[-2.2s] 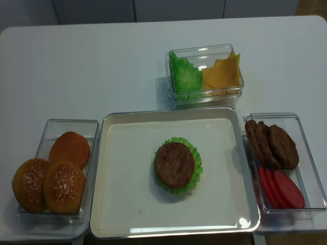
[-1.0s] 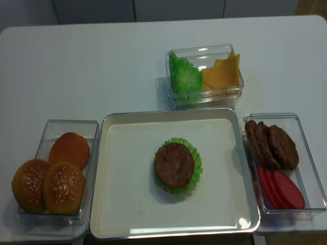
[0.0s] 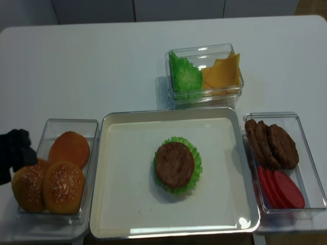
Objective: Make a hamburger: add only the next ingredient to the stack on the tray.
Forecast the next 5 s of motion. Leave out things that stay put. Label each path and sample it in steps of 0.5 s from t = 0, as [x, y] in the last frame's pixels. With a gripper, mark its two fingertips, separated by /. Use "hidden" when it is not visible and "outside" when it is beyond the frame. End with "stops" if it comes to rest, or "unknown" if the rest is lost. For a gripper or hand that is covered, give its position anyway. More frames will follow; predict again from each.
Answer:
sesame top bun: [33, 185] [33, 185] [33, 185] [34, 185] [35, 185] [37, 184] [35, 174] [35, 122] [72, 90] [110, 101] [149, 131]
black robot gripper: [37, 158]/[20, 173] [27, 163]/[15, 180] [34, 170]/[21, 184] [31, 178]/[22, 187] [30, 182]/[24, 188] [31, 181]/[25, 186] [28, 170]/[24, 175] [27, 119]/[23, 123] [61, 88]/[57, 93] [99, 97]/[95, 102] [138, 125]/[133, 130]

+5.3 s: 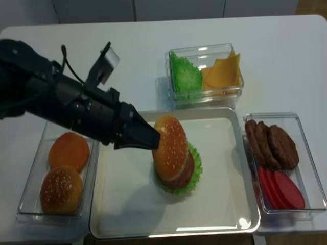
sesame top bun: [170, 148] [175, 144] [176, 149] [178, 144] [177, 146] [178, 147] [179, 146] [179, 149] [180, 153] [179, 155] [177, 155]
black robot gripper: [159, 141]/[155, 145] [165, 136]/[160, 141] [167, 140]/[161, 145] [168, 136]/[163, 141] [167, 138]/[162, 144] [169, 138]/[164, 144] [169, 138]/[164, 143] [169, 142]/[164, 147] [169, 147]/[163, 151] [168, 150]/[161, 155] [167, 152]/[159, 158]

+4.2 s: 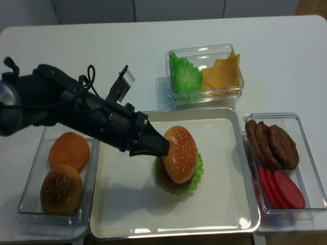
sesame top bun: [180, 154] [178, 155] [176, 156] [176, 157] [176, 158] [177, 159] [177, 160] stops
black robot gripper: [169, 149]/[163, 153] [168, 150]/[160, 156] [167, 152]/[158, 159] [167, 154]/[156, 161] [169, 154]/[156, 162] [170, 155]/[156, 163] [157, 150]/[144, 156] [136, 140]/[126, 144] [112, 133]/[105, 134] [54, 149]/[48, 152] outside

